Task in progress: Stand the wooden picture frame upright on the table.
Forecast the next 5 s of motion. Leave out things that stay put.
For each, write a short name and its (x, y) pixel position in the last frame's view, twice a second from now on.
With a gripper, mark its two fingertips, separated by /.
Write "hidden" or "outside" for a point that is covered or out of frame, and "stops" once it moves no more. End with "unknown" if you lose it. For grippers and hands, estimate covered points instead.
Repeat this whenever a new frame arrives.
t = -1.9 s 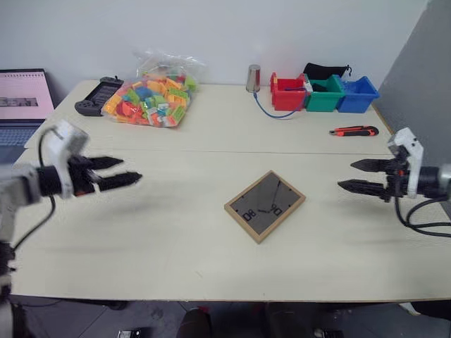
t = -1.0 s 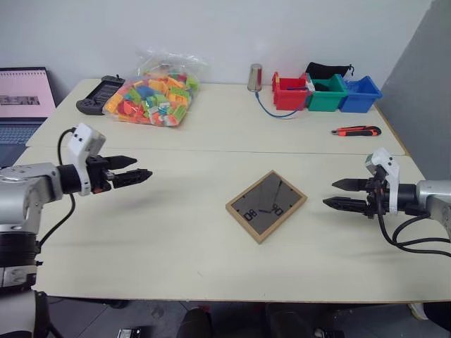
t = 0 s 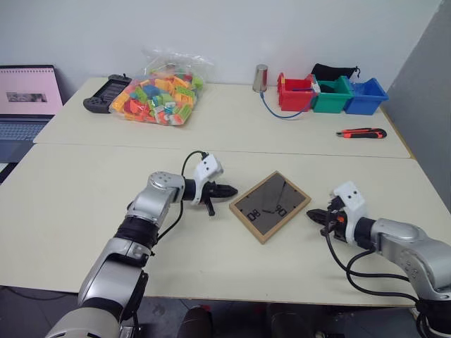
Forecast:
wooden picture frame: (270, 206) (262, 205) (260, 206) (258, 207) (244, 207) (227, 206) (217, 206) stops
left gripper: (238, 192)/(236, 189) (236, 216)/(234, 213) (226, 207)/(224, 205) (230, 203)/(228, 201) (220, 202)/(218, 200) (205, 201)/(203, 199) (192, 200)/(190, 198) (176, 200)/(173, 199) (183, 208)/(177, 208) (188, 211)/(184, 212) (195, 212)/(189, 215)
right gripper: (307, 214)/(308, 211) (287, 199)/(288, 197) (294, 202)/(296, 199) (283, 202)/(285, 200) (267, 203)/(269, 200) (252, 203)/(254, 201) (250, 202)/(251, 200) (274, 197)/(276, 195) (269, 196)/(271, 194) (266, 200)/(268, 198) (261, 207)/(262, 205)

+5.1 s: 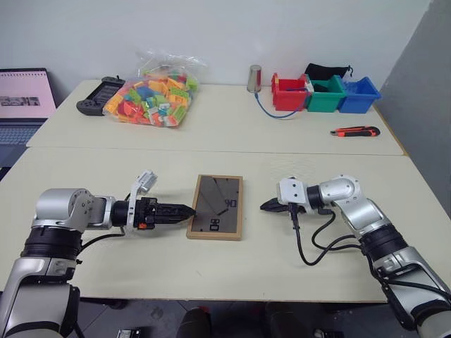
wooden picture frame: (217, 206) (217, 206) (213, 205) (209, 204) (206, 204) (204, 204) (206, 194) (212, 175) (214, 161) stops
left gripper: (196, 212)/(190, 215) (197, 214)/(190, 219) (200, 211)/(192, 216) (203, 207)/(195, 213) (203, 210)/(196, 215) (204, 215)/(199, 217) (208, 208)/(203, 211) (214, 191)/(209, 194) (217, 178)/(212, 181) stops
right gripper: (259, 208)/(261, 206) (250, 218)/(252, 217) (242, 214)/(243, 213) (233, 211)/(235, 209) (231, 210)/(232, 208) (230, 209)/(232, 207) (228, 197)/(230, 193) (222, 169)/(227, 158) (214, 152)/(222, 136) (203, 156)/(212, 141) (203, 158)/(215, 139)

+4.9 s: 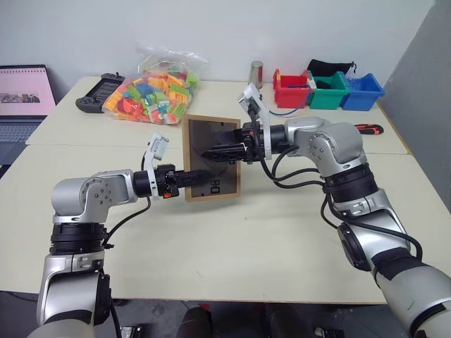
wooden picture frame: (211, 158) (220, 161) (218, 160) (221, 167) (224, 172) (224, 172) (222, 171) (233, 165) (215, 136) (212, 139) (214, 151)
left gripper: (215, 175)/(210, 178) (221, 178)/(216, 181) (218, 175)/(213, 179) (221, 180)/(216, 184) (223, 184)/(218, 187) (222, 184)/(217, 187) (220, 181)/(212, 187) (182, 165)/(173, 165) (179, 179)/(161, 169) stops
right gripper: (201, 155)/(213, 137) (214, 173)/(224, 149) (268, 173)/(271, 147) (264, 170)/(264, 144) (246, 171)/(244, 148) (237, 167)/(234, 155) (236, 163)/(233, 158) (248, 166)/(247, 155) (223, 153)/(231, 144) (225, 167)/(234, 155) (236, 188)/(244, 172)

